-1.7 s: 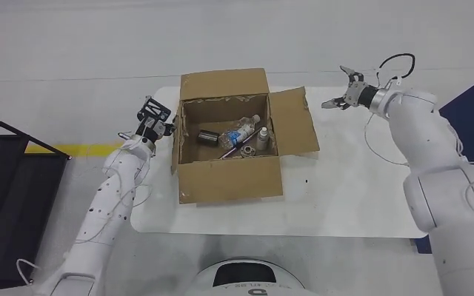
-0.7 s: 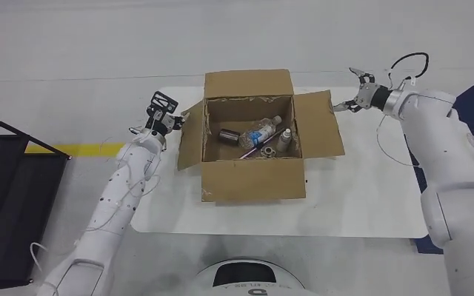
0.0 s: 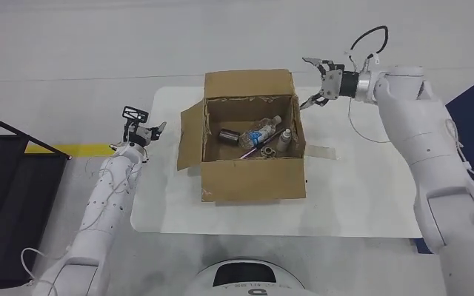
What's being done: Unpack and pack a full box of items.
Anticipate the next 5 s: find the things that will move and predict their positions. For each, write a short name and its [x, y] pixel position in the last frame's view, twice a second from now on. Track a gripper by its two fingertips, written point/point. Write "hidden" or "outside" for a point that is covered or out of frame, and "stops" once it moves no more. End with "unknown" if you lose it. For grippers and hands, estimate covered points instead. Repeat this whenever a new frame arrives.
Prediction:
cardboard box: [250, 137] [250, 137] [253, 137] [258, 137] [261, 137] [264, 138] [264, 138] [264, 140] [264, 147] stops
clear tape strip: [323, 152] [323, 152] [328, 152] [334, 152] stops
clear bottle with blue label: [260, 133] [260, 133] [264, 134] [270, 135] stops
thin purple rod: [261, 144] [261, 144] [266, 145] [271, 145] stops
robot's left gripper: [128, 111]/[167, 123] [148, 121]/[181, 139] [162, 122]/[191, 144] [166, 96]/[198, 125] [201, 99]/[230, 132] [207, 97]/[235, 131] [169, 96]/[205, 123] [152, 104]/[191, 128] [145, 108]/[184, 129] [145, 105]/[184, 124] [144, 105]/[183, 122]
robot's right gripper: [302, 56]/[297, 107] [273, 76]/[280, 120] [276, 70]/[280, 115] [334, 45]/[312, 92] [364, 55]/[332, 99] [367, 54]/[334, 97] [345, 58]/[315, 92] [325, 55]/[299, 90] [328, 43]/[297, 80] [326, 49]/[303, 93] [323, 37]/[300, 79]

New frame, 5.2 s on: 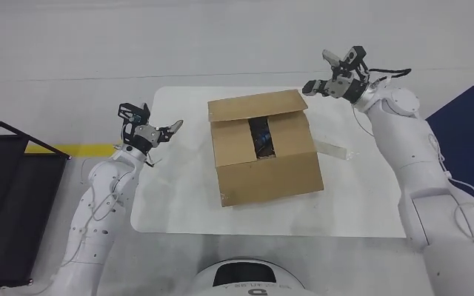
cardboard box: [264, 147] [264, 147] [264, 147] [264, 143] [262, 137] [261, 135] [261, 135] [261, 135] [261, 135] [247, 138] [247, 138]
clear tape strip: [334, 150] [334, 150] [334, 150] [334, 150] [334, 150] [334, 150] [334, 150] [334, 150] [334, 150] [318, 155] [318, 155]
robot's left gripper: [144, 105]/[183, 122] [147, 104]/[186, 124] [181, 141]/[203, 182] [212, 144]/[227, 184] [194, 115]/[226, 155] [185, 92]/[222, 126] [186, 93]/[220, 127] [184, 94]/[219, 128] [172, 93]/[211, 125] [164, 98]/[205, 129] [168, 101]/[207, 134]
robot's right gripper: [324, 49]/[302, 85] [337, 52]/[316, 85] [337, 52]/[316, 85] [337, 52]/[316, 85] [337, 52]/[316, 85] [321, 62]/[313, 87] [329, 72]/[330, 88] [323, 107]/[344, 118] [301, 137]/[328, 137] [284, 149]/[312, 142] [287, 143]/[315, 137]

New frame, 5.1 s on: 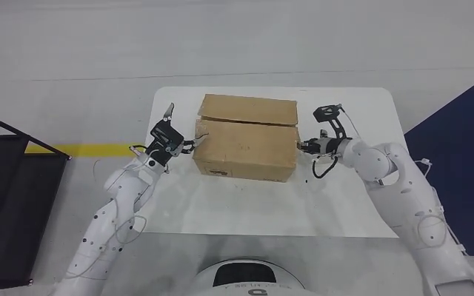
clear tape strip: [318, 155] [320, 156] [307, 139] [310, 126] [310, 122] [311, 123] [311, 124] [289, 127] [252, 135] [246, 144] [245, 144]
robot's left gripper: [169, 102]/[208, 135] [165, 101]/[203, 134] [147, 102]/[188, 131] [138, 101]/[180, 129] [138, 104]/[179, 132] [156, 76]/[198, 110] [182, 83]/[214, 115] [178, 88]/[211, 117] [173, 93]/[209, 121] [169, 99]/[206, 125] [171, 97]/[209, 124]
robot's right gripper: [288, 144]/[318, 136] [289, 168]/[324, 148] [284, 138]/[320, 130] [300, 123]/[339, 123] [294, 121]/[337, 124] [300, 122]/[344, 127] [307, 125]/[351, 133] [276, 122]/[324, 119] [240, 117]/[289, 103] [243, 108]/[298, 96] [266, 143]/[313, 123]

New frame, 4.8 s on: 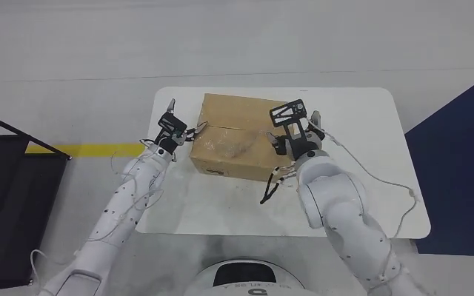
clear tape strip: [244, 144] [246, 144] [250, 141] [255, 118] [255, 111] [251, 114] [246, 118] stops
robot's left gripper: [172, 101]/[208, 127] [159, 94]/[199, 119] [135, 97]/[179, 118] [125, 98]/[171, 118] [117, 100]/[164, 118] [122, 101]/[168, 119] [122, 101]/[166, 120] [128, 98]/[172, 119] [162, 83]/[201, 108] [173, 88]/[208, 114] [173, 89]/[208, 115]
robot's right gripper: [264, 135]/[316, 116] [261, 139]/[306, 120] [256, 123]/[302, 110] [231, 105]/[282, 92] [207, 98]/[257, 81] [186, 95]/[238, 76] [266, 121]/[310, 113] [271, 124]/[308, 121] [276, 125]/[305, 124] [274, 119]/[301, 125] [266, 118]/[291, 124]

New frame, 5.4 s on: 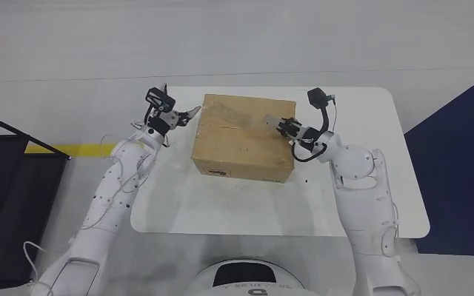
clear tape strip: [247, 119] [246, 120] [246, 120] [246, 120] [246, 120] [245, 119] [241, 119] [238, 122] stops
robot's left gripper: [162, 83]/[200, 108] [114, 77]/[159, 92] [146, 96]/[169, 94] [156, 108]/[172, 95] [192, 119]/[191, 86] [202, 102]/[203, 90] [194, 91]/[194, 91] [188, 106]/[188, 106] [186, 114]/[186, 114] stops

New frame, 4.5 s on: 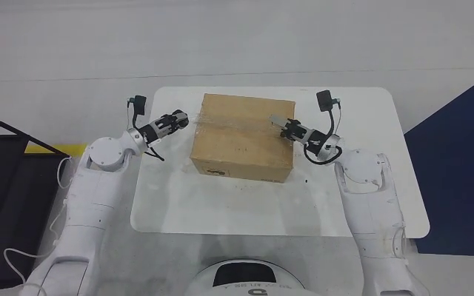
robot's left gripper: [187, 114]/[187, 114] [186, 117]/[186, 117] [187, 119]/[187, 119] [190, 119]/[190, 119] [192, 120]/[192, 120] [192, 120]/[192, 120] [193, 120]/[193, 120] [193, 120]/[193, 120] [191, 120]/[191, 120] [179, 118]/[182, 111] [177, 134]/[189, 119]
robot's right gripper: [269, 115]/[282, 125] [269, 114]/[282, 124] [272, 113]/[282, 124] [282, 112]/[286, 125] [281, 108]/[286, 128] [267, 110]/[276, 132] [251, 110]/[263, 134] [238, 107]/[251, 133] [236, 105]/[249, 132] [219, 100]/[235, 128] [205, 102]/[222, 129]

